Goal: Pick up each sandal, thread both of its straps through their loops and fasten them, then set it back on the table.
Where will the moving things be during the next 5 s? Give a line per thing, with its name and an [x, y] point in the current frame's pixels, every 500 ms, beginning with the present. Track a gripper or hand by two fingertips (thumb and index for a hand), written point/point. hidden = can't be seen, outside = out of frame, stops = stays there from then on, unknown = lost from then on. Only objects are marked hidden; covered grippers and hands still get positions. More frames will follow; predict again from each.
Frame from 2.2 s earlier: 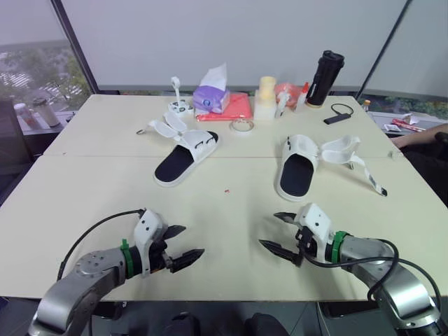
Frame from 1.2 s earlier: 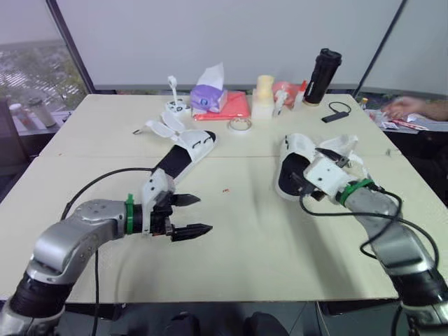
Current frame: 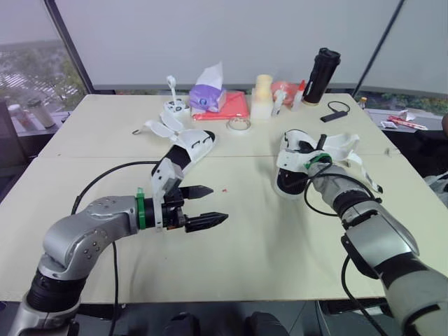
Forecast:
white sandal with black insole: [298, 162] [275, 199] [262, 225] [260, 235] [261, 233] stops
left gripper: [214, 190]/[229, 216] [202, 185]/[215, 208] [203, 184]/[215, 207] [206, 191]/[216, 215] [207, 206]/[215, 234] [212, 223]/[215, 236] [222, 226]/[223, 229] [236, 221]/[237, 225] stops
right gripper: [299, 142]/[298, 148] [262, 182]/[264, 187] [249, 217]/[252, 221] [246, 225]/[249, 229] [257, 209]/[262, 223] [286, 173]/[282, 202] [293, 156]/[281, 189] [283, 157]/[270, 187] [272, 164]/[268, 173] [256, 178]/[257, 182] [245, 196]/[247, 200]
human hand: outside [428, 148]/[422, 158] [436, 149]/[436, 160] [435, 165]/[441, 176] [433, 174]/[439, 184] [438, 174]/[442, 183] [434, 173]/[438, 183] [422, 170]/[426, 181] [434, 173]/[437, 185] [428, 174]/[432, 186] [420, 175]/[423, 185]

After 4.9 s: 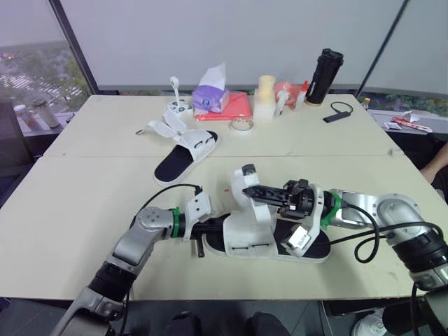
white sandal with black insole: [265, 232] [265, 233] [265, 234] [267, 234] [268, 234] [269, 235] [269, 235] [270, 234] [270, 235] [270, 237] [276, 246]
left gripper: [236, 223]/[237, 226] [236, 223]/[237, 226] [237, 222]/[237, 225] [222, 230]/[223, 232] [233, 233]/[234, 236] [234, 233]/[235, 236] [236, 232]/[236, 235] stops
right gripper: [242, 190]/[244, 194] [256, 217]/[259, 223] [307, 139]/[275, 174] [286, 226]/[280, 258] [275, 266]/[267, 298] [259, 267]/[255, 280] [252, 245]/[251, 247] [256, 212]/[254, 214] [258, 216]/[257, 219] [262, 225]/[261, 228] [260, 237]/[258, 239]
human hand: [420, 175]/[423, 186] [419, 174]/[423, 185] [418, 174]/[421, 184] [424, 179]/[429, 190] [425, 179]/[430, 190] [426, 181]/[431, 191] [426, 181]/[431, 191] [428, 179]/[433, 189] [430, 179]/[435, 188] [428, 181]/[433, 191] [426, 179]/[431, 190]

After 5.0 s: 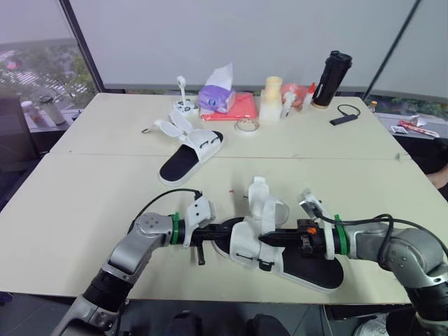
white sandal with black insole: [276, 246] [278, 246] [279, 245] [282, 244] [286, 246] [291, 249] [292, 249] [294, 249] [295, 247] [293, 243] [291, 239]
left gripper: [239, 230]/[239, 233] [240, 243]/[240, 246] [242, 249]/[242, 253] [254, 248]/[254, 252] [261, 249]/[261, 253] [263, 248]/[263, 251] [264, 244]/[264, 248] [264, 241]/[264, 244] [264, 241]/[264, 244] [264, 246]/[264, 250] [264, 249]/[264, 253]
right gripper: [260, 237]/[258, 239] [260, 244]/[258, 246] [259, 242]/[258, 244] [267, 237]/[262, 245] [284, 246]/[273, 264] [293, 264]/[282, 288] [298, 269]/[288, 293] [303, 274]/[294, 298] [304, 275]/[294, 298] [298, 270]/[285, 289] [293, 272]/[278, 287]
human hand: [426, 179]/[431, 190] [432, 182]/[440, 195] [433, 183]/[440, 195] [436, 185]/[443, 195] [439, 185]/[443, 192] outside outside outside outside outside [438, 170]/[442, 181]

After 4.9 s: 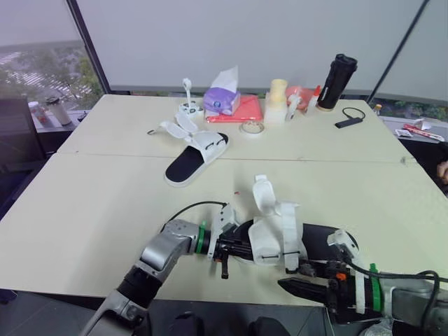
left gripper: [265, 251]/[265, 254] [260, 244]/[260, 247] [255, 237]/[255, 241] [255, 236]/[255, 239] [255, 236]/[255, 239] [255, 237]/[255, 240] [258, 237]/[258, 240] stops
right gripper: [293, 267]/[277, 282] [292, 294]/[282, 305] [291, 322]/[287, 327] [286, 275]/[283, 278] [274, 209]/[272, 211] [296, 174]/[282, 178] [288, 188]/[281, 190] [287, 186]/[283, 189] [288, 180]/[285, 183] [285, 176]/[283, 179] [279, 175]/[277, 178]
human hand: [438, 170]/[442, 181] outside outside outside outside outside outside outside [414, 129]/[411, 135] outside outside

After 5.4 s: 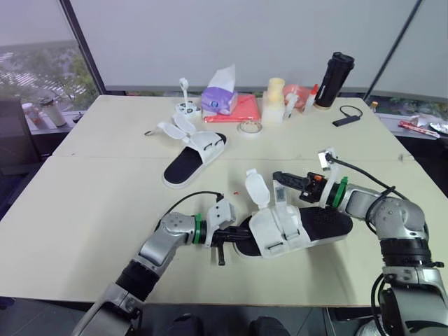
white sandal with black insole: [289, 227] [288, 228] [287, 229] [284, 233] [282, 240] [281, 245] [281, 245] stops
left gripper: [258, 233]/[258, 237] [258, 234]/[258, 237] [257, 229]/[257, 233] [248, 210]/[248, 214] [239, 217]/[239, 219] [233, 220]/[234, 223] [235, 223]/[236, 225] [241, 230]/[242, 232] [247, 236]/[247, 239] stops
right gripper: [274, 174]/[273, 176] [273, 192]/[271, 194] [273, 192]/[271, 195] [286, 178]/[284, 179] [278, 180]/[277, 182] [274, 182]/[272, 183] [271, 179]/[270, 180] [265, 172]/[263, 173] [259, 166]/[257, 165] [257, 167]/[253, 162] [259, 174]/[250, 162]

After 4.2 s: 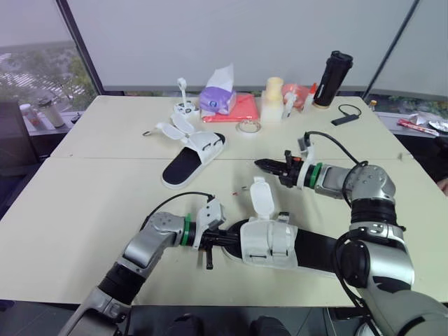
right gripper: [256, 163]/[254, 162] [258, 170]/[252, 162] [259, 176]/[249, 162] [253, 172]/[249, 167] [257, 174]/[255, 173] [263, 180]/[261, 178] [267, 185]/[265, 184] [255, 184]/[251, 181] [243, 175]/[238, 172] [244, 177]/[241, 180] [255, 192]/[252, 207]

